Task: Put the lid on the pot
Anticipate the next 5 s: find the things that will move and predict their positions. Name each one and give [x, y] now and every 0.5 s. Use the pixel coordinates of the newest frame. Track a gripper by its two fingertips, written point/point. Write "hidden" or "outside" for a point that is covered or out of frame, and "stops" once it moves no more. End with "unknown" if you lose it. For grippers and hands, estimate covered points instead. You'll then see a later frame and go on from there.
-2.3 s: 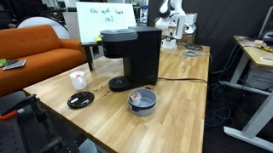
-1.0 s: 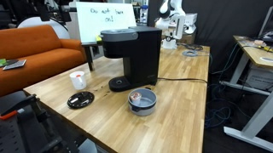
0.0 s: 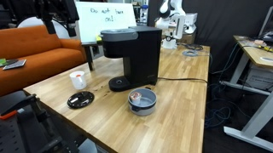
gripper: [73, 35]/[54, 33] [71, 58]/[53, 54] [73, 58]/[55, 54] [73, 63]/[57, 58] [76, 76]/[61, 68] [73, 92]/[57, 84] [74, 92]/[58, 84] [75, 92]/[58, 86] [80, 93]/[63, 88] [84, 96]/[68, 92] [85, 98]/[70, 94]

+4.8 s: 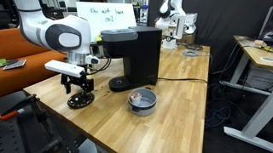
black glossy pot lid: [81, 99] [80, 99] [79, 99] [80, 99] [84, 107] [87, 97] [90, 88] [98, 78] [103, 74] [107, 75] [122, 80]
gripper: [85, 97]/[69, 93] [85, 97]/[73, 94] [81, 96]/[75, 94] [82, 96]/[77, 95] [87, 103]/[81, 101] [90, 93]/[84, 91] [90, 84]/[85, 82] [103, 72]/[97, 70] [107, 69]/[101, 66] [108, 70]/[102, 67] [125, 79]/[119, 76]

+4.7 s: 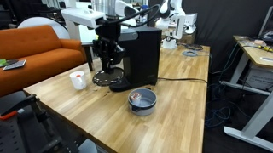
black glossy pot lid: [108, 76] [130, 82] [139, 83] [139, 83] [139, 85] [137, 90] [140, 93] [143, 94] [145, 94] stops
gripper: [112, 73]/[106, 70] [132, 79]/[126, 76] [142, 81]/[136, 78] [142, 80]/[136, 78] [141, 82]/[136, 79] [139, 88]/[134, 85] [142, 92]/[137, 89] [147, 91]/[141, 88] [147, 91]/[142, 88] [149, 92]/[143, 89] [149, 94]/[144, 90]

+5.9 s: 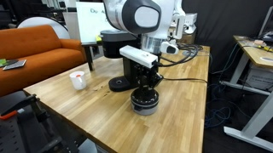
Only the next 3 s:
gripper: [147, 93]/[141, 90] [151, 94]/[139, 87] [151, 94]/[137, 86] [147, 98]/[130, 88] [155, 100]/[129, 92] [148, 88]/[121, 85] [139, 77]/[111, 77]

